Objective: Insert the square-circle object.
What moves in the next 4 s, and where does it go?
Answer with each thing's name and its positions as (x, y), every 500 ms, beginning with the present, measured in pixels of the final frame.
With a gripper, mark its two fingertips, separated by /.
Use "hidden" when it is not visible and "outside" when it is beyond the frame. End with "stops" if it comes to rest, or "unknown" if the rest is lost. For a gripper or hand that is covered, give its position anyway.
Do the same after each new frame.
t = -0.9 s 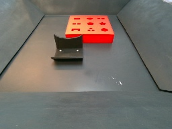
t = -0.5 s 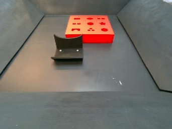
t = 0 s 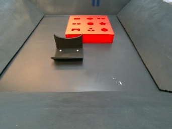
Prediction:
blue two-pronged peg: (96, 1) (100, 5) (101, 6) (102, 8) (102, 9) (102, 12) (101, 15) (101, 16) (100, 16)
robot gripper: outside outside outside outside (98, 6)/(107, 6) (98, 10)/(107, 9) (97, 13)/(106, 12) (97, 14)/(105, 13) (96, 15)/(105, 14)

